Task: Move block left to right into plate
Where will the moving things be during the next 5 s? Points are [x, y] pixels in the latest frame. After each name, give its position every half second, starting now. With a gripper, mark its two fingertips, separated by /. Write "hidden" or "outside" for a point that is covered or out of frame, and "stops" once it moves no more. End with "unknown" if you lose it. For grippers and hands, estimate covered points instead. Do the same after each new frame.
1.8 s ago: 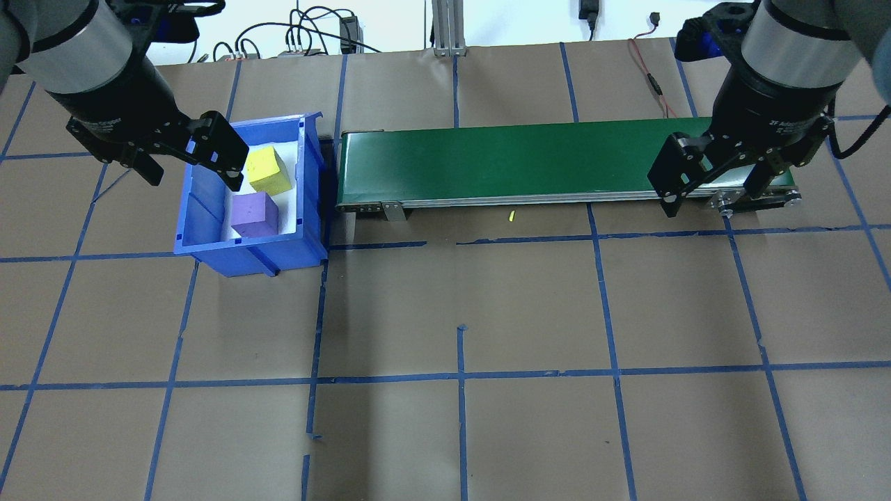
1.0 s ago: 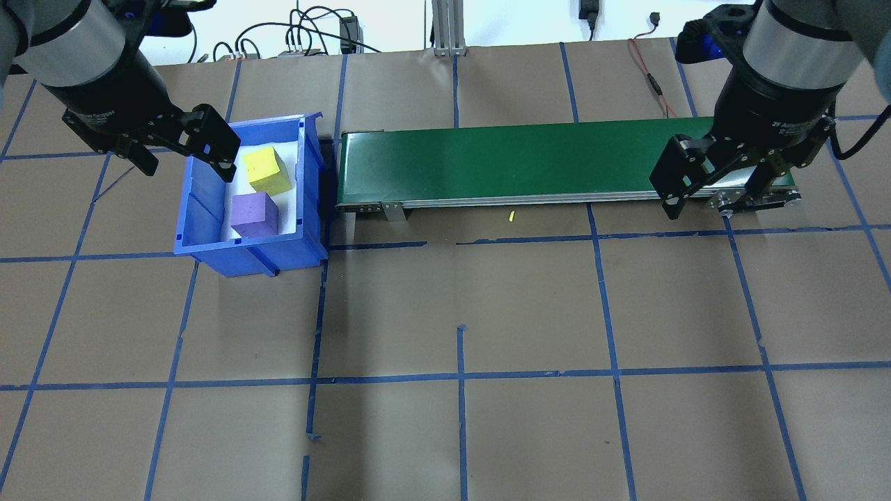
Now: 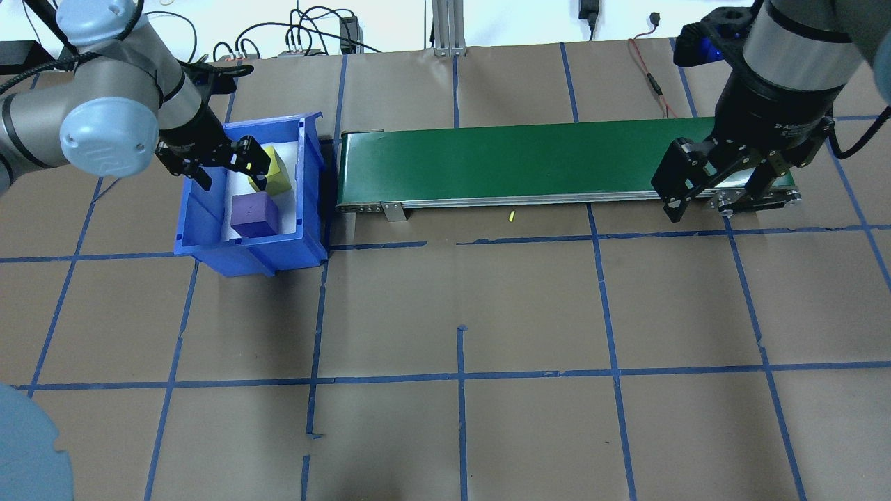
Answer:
purple block: [255, 214] [255, 214] [253, 212] [238, 178] [277, 149] [334, 145] [373, 150] [389, 152] [406, 151] [424, 150] [444, 149]
left gripper: [207, 186]/[262, 188] [217, 205]/[271, 204] [224, 206]/[270, 208] [213, 172]/[252, 178] [252, 141]/[294, 145] [311, 138]/[351, 142] [337, 138]/[386, 140] [285, 126]/[346, 125] [234, 132]/[292, 131] [228, 152]/[282, 152] [236, 159]/[281, 161]
right gripper: [675, 218]/[753, 199] [675, 218]/[753, 199] [675, 218]/[753, 199] [675, 218]/[753, 199] [675, 218]/[753, 199] [663, 194]/[737, 171] [625, 156]/[689, 136] [592, 137]/[648, 121] [584, 139]/[638, 124] [578, 135]/[632, 126] [566, 132]/[620, 130]

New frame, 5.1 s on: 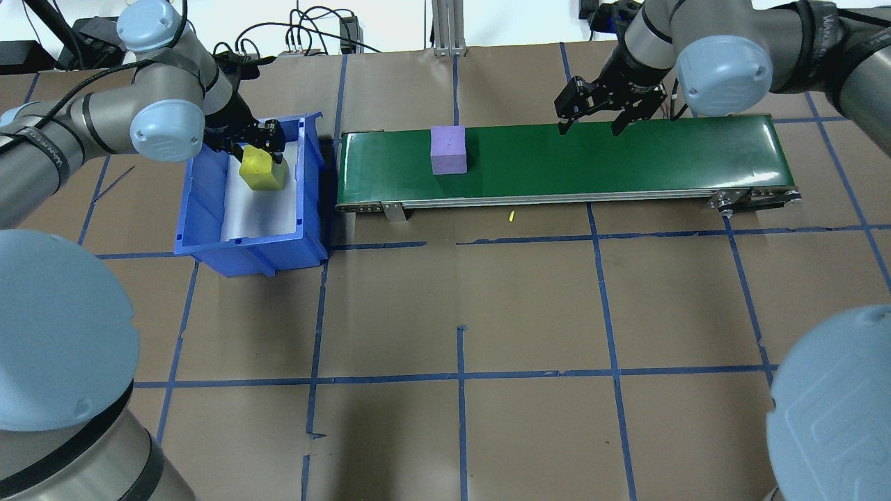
purple block: [448, 149] [466, 149] [486, 147] [504, 147] [523, 146] [542, 146] [561, 145] [575, 145] [650, 130] [857, 153] hidden
yellow block: [263, 167] [251, 151] [264, 131] [325, 138] [356, 146] [367, 150] [386, 150] [400, 150] [423, 149] [439, 148] [456, 147]
left gripper: [238, 159]/[280, 161] [227, 140]/[264, 144] [237, 119]/[278, 122] [300, 123]/[340, 129] [335, 134]/[370, 138] [343, 139]/[381, 141] [322, 124]/[379, 123] [247, 125]/[315, 123] [149, 172]/[229, 173] [155, 180]/[236, 181] [159, 184]/[241, 184]
right gripper: [562, 132]/[617, 132] [555, 142]/[608, 146] [554, 134]/[607, 137] [551, 120]/[605, 128] [549, 134]/[602, 148] [547, 133]/[600, 150] [547, 128]/[599, 144] [549, 138]/[600, 147] [632, 132]/[670, 113] outside outside

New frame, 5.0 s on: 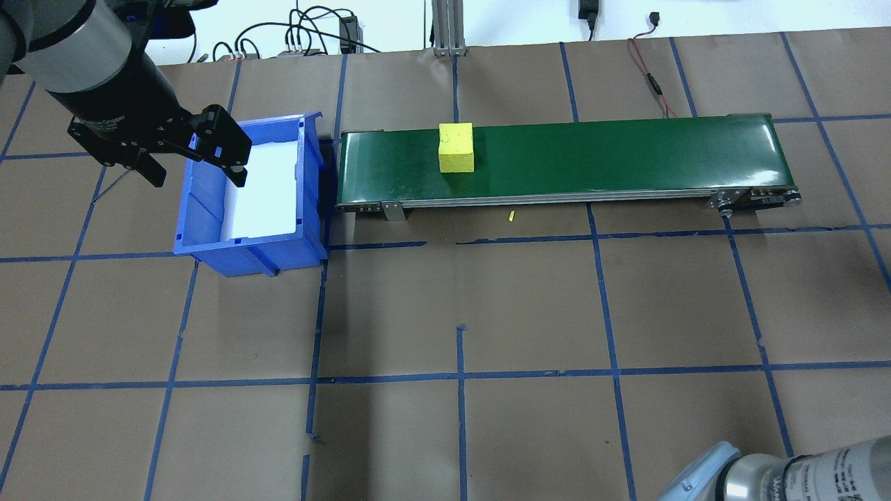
yellow block: [455, 147] [475, 146] [493, 146] [512, 145] [530, 145] [548, 143] [567, 143] [585, 143] [604, 142] [640, 149] [730, 161]
right gripper: outside outside outside outside [762, 157]/[820, 143] [673, 141]/[732, 139] [611, 120]/[665, 125] [592, 119]/[642, 126] [585, 124]/[632, 132] [619, 150]/[661, 141] [707, 176]/[747, 152]

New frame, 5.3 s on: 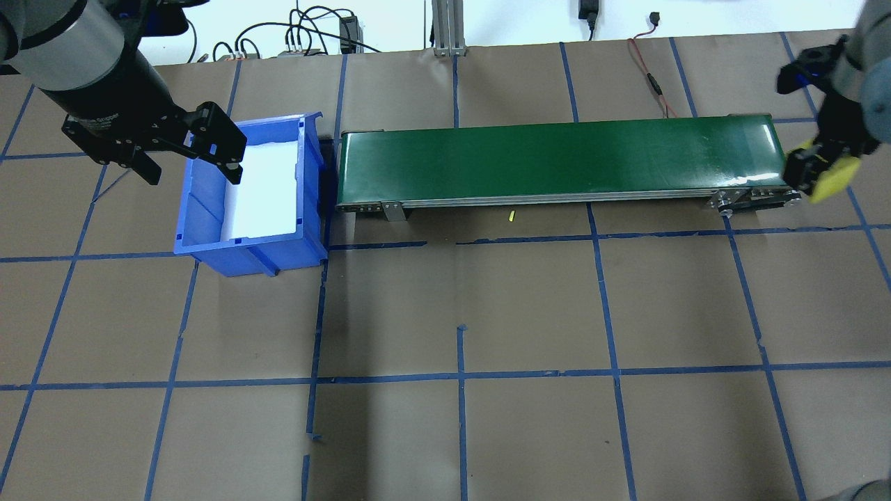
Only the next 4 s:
right gripper: [806, 191]/[848, 160] outside outside outside outside [783, 242]/[832, 218] [629, 201]/[692, 178] [569, 193]/[636, 172] [577, 201]/[644, 179]

